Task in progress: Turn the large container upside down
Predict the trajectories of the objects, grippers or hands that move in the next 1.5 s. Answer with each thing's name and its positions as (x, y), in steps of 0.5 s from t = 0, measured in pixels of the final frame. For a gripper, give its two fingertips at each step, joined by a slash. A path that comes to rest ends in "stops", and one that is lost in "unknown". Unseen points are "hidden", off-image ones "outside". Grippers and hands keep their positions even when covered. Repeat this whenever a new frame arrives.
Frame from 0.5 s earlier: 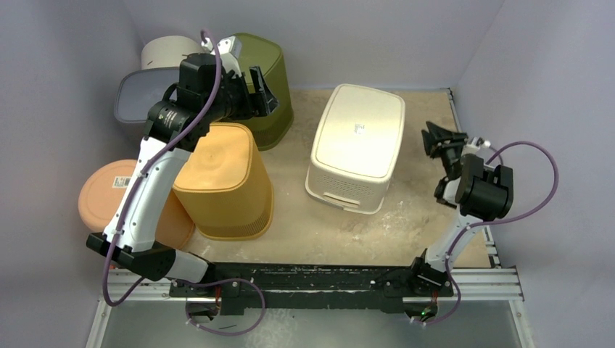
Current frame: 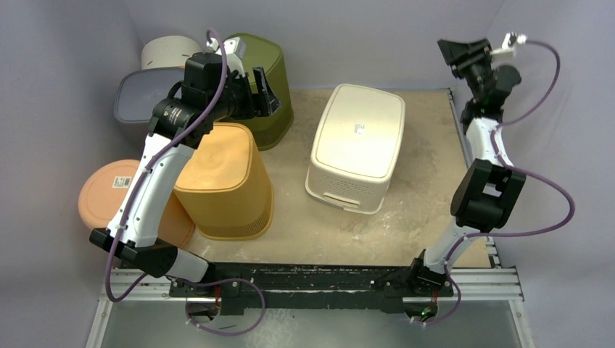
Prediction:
robot's left gripper: (255, 106)/(280, 103) (237, 102)/(264, 99) (225, 105)/(253, 102) (230, 105)/(257, 103)
robot's right gripper: (438, 42)/(443, 50) (361, 59)/(387, 59) (369, 83)/(399, 80) (375, 85)/(405, 84)

